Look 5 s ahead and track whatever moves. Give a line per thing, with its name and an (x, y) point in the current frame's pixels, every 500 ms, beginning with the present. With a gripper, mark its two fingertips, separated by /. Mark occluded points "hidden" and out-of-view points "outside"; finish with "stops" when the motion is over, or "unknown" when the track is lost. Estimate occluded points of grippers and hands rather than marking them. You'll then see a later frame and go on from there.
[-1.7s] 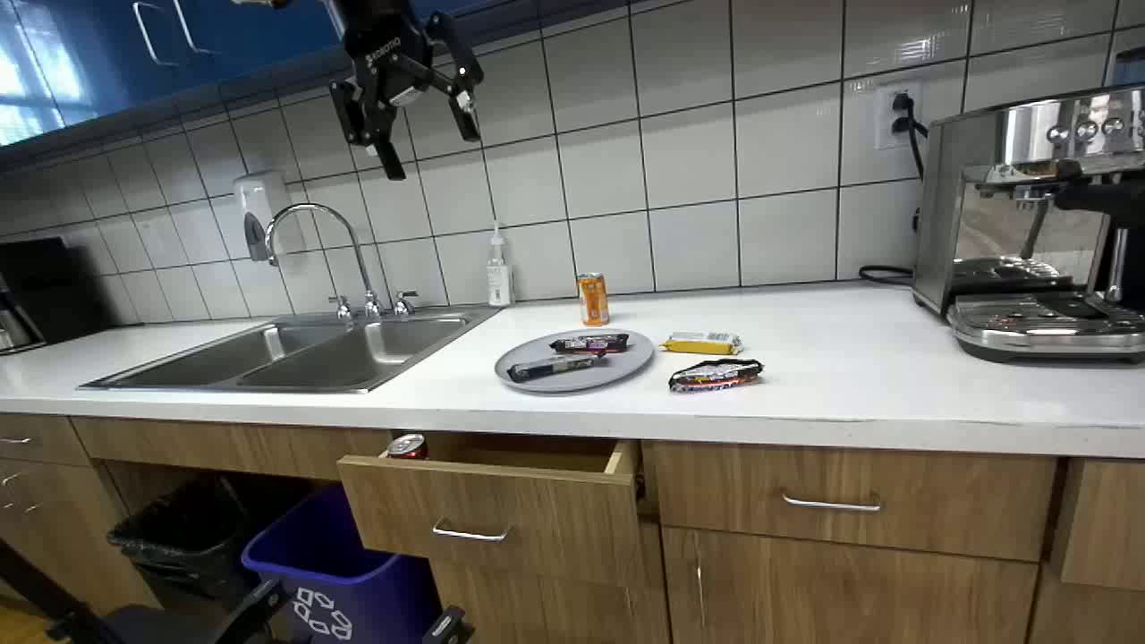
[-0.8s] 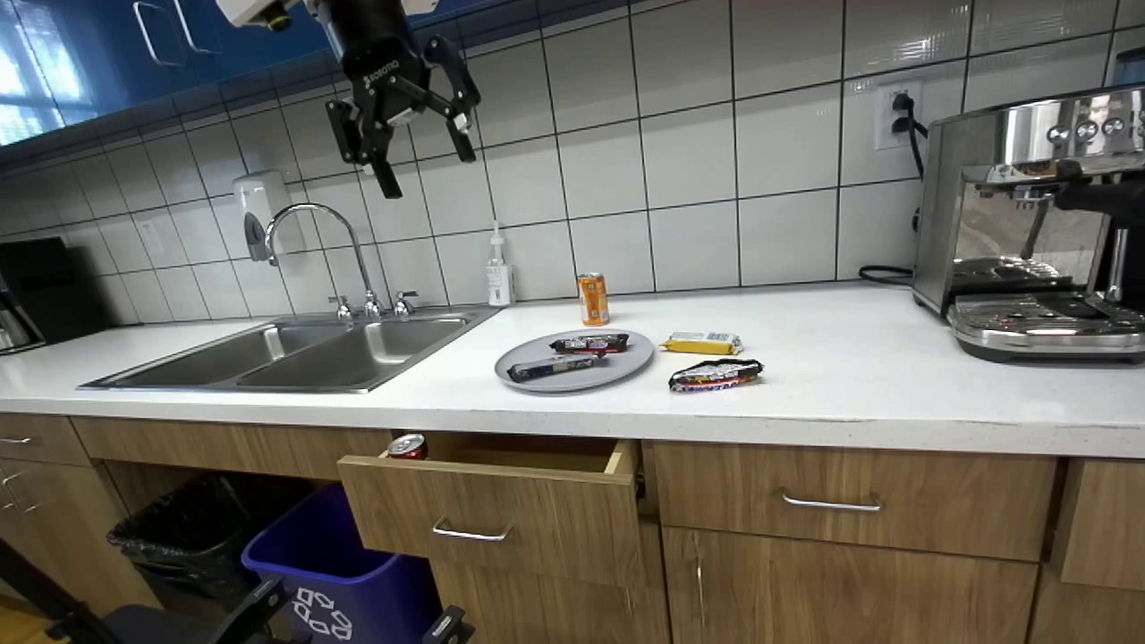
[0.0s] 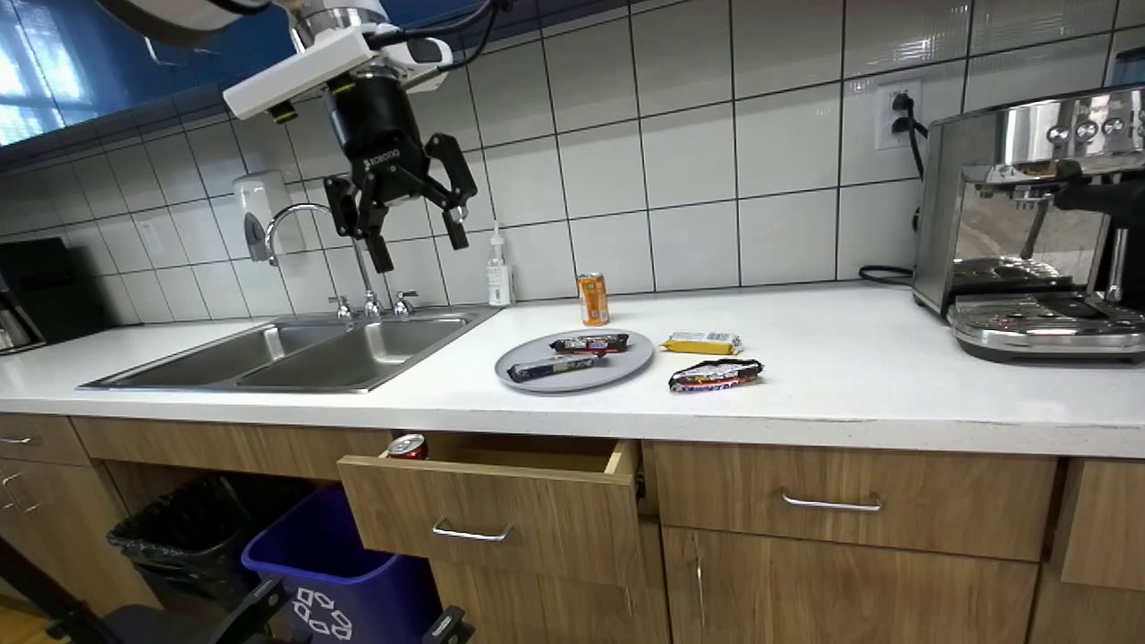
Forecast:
gripper: (462, 248)/(391, 270) (455, 290)/(384, 306) (460, 320)/(390, 334) (473, 353)/(407, 363) (485, 386)/(421, 393) (496, 414)/(433, 422) (503, 431)/(443, 437) (509, 440)/(454, 444) (514, 449)/(462, 453) (520, 458)/(470, 462) (517, 470)/(466, 473)

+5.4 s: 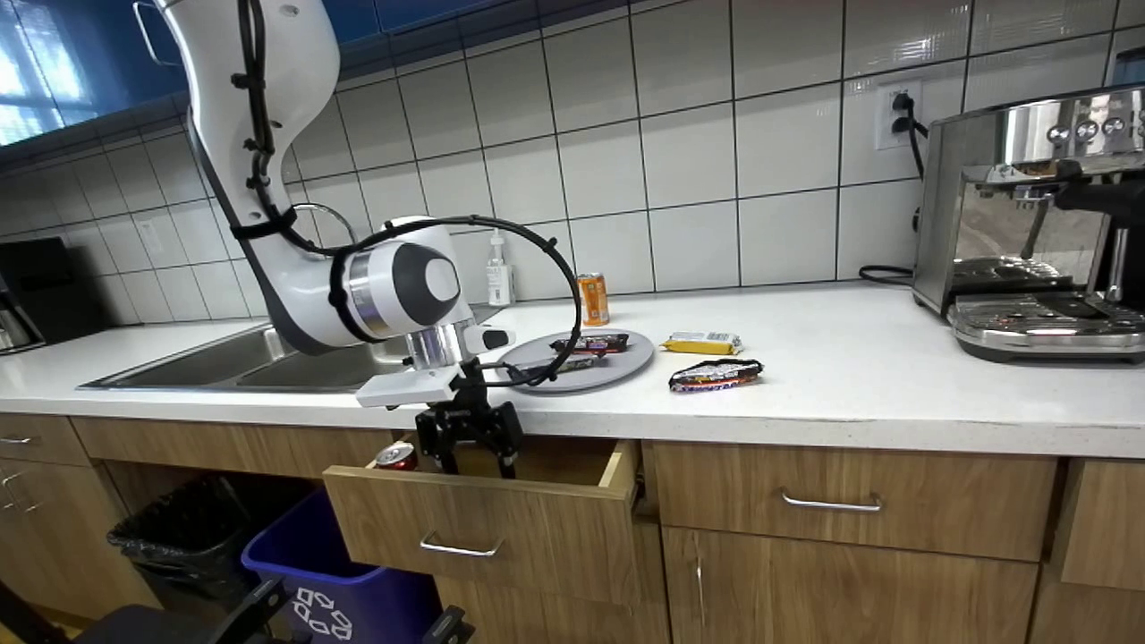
wooden drawer with metal handle: (487, 513) (475, 525) (463, 535) stops
red soda can: (401, 474) (381, 493) (358, 515) stops
gripper: (508, 481)/(455, 483) (493, 500)/(435, 501) (477, 525)/(417, 524) (470, 518)/(409, 517) (473, 459)/(413, 460) (491, 398)/(435, 400) (507, 357)/(453, 360) (514, 337)/(461, 342) (513, 339)/(460, 344) (511, 338)/(461, 341) (514, 343)/(473, 338)

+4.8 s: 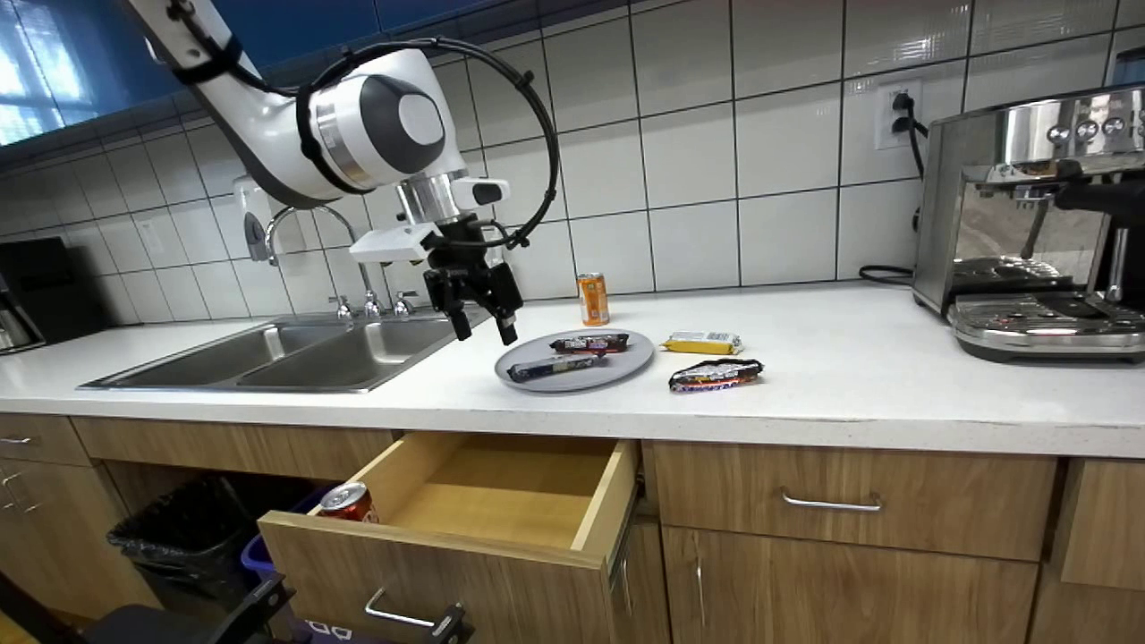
long black and silver snack bar: (556, 367) (556, 367) (556, 367) (556, 367) (556, 367) (556, 367) (556, 367) (555, 365) (548, 359) (537, 348) (517, 350)
gripper: (511, 341)/(466, 339) (522, 343)/(486, 336) (536, 345)/(504, 335) (546, 349)/(516, 338) (555, 356)/(527, 345) (557, 365)/(530, 354) (561, 367)/(535, 357) (556, 372)/(544, 367) (551, 364)/(542, 360) (540, 352)/(531, 348) (519, 357)/(510, 353)

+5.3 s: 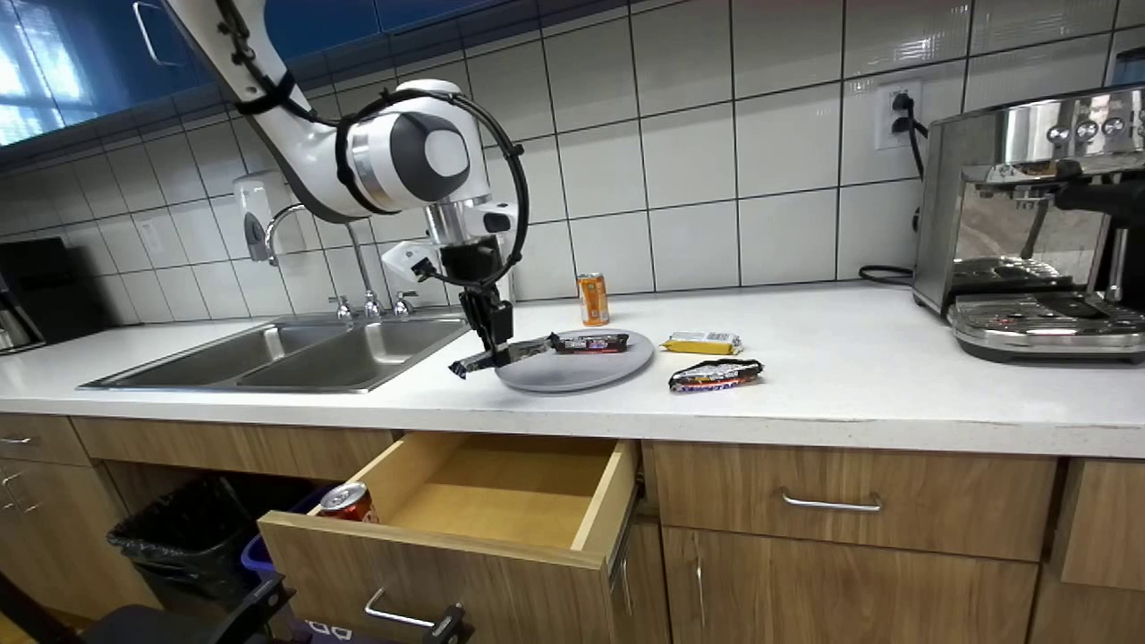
long black and silver snack bar: (503, 356) (479, 373) (473, 400) (468, 427) (471, 458) (494, 503) (515, 538) stops
gripper: (504, 364)/(495, 359) (479, 382)/(470, 377) (461, 412)/(455, 405) (457, 438)/(453, 430) (467, 472)/(464, 464) (483, 495)/(479, 487) (490, 496)/(480, 479) (509, 467)/(493, 448) (523, 432)/(498, 418) (540, 393)/(508, 383) (558, 345)/(526, 337)

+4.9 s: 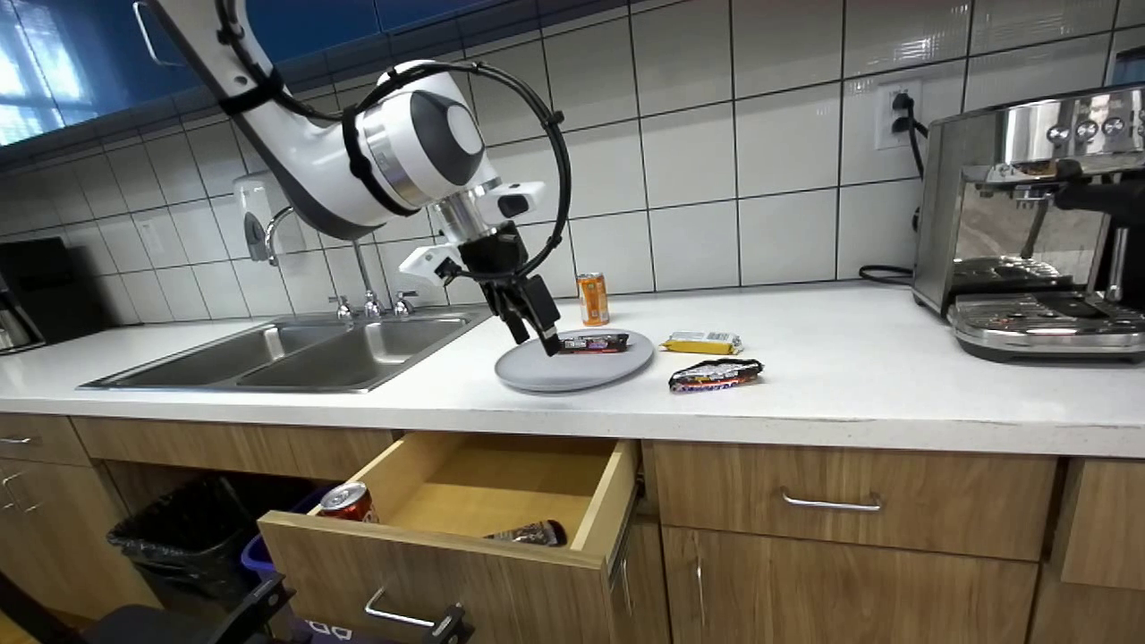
dark brown candy bar: (590, 343) (590, 343) (590, 343) (590, 343) (590, 343) (590, 343) (590, 343) (586, 340) (580, 334) (571, 331) (555, 345)
gripper: (556, 351)/(523, 343) (572, 330)/(542, 322) (582, 331)/(558, 322) (590, 339)/(568, 329) (594, 343)/(575, 333) (599, 348)/(580, 338) (602, 353)/(585, 345) (598, 352)/(593, 349) (594, 345)/(590, 342) (582, 338)/(578, 336) (567, 353)/(562, 351)

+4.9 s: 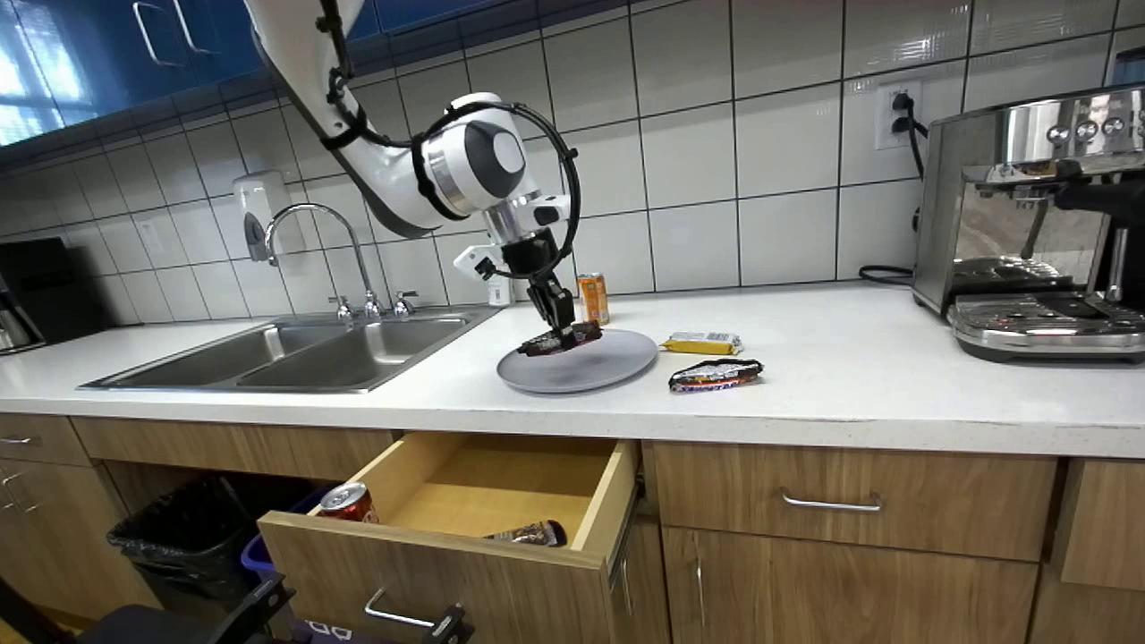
dark brown candy bar: (560, 340) (540, 360) (520, 384) (510, 411) (509, 443) (510, 477) (512, 512) stops
gripper: (571, 348)/(567, 346) (552, 368)/(547, 367) (533, 390)/(528, 389) (525, 419)/(519, 418) (516, 451)/(510, 450) (509, 474)/(505, 471) (511, 483)/(497, 474) (511, 469)/(489, 453) (514, 445)/(490, 429) (538, 419)/(510, 403) (577, 397)/(545, 379)

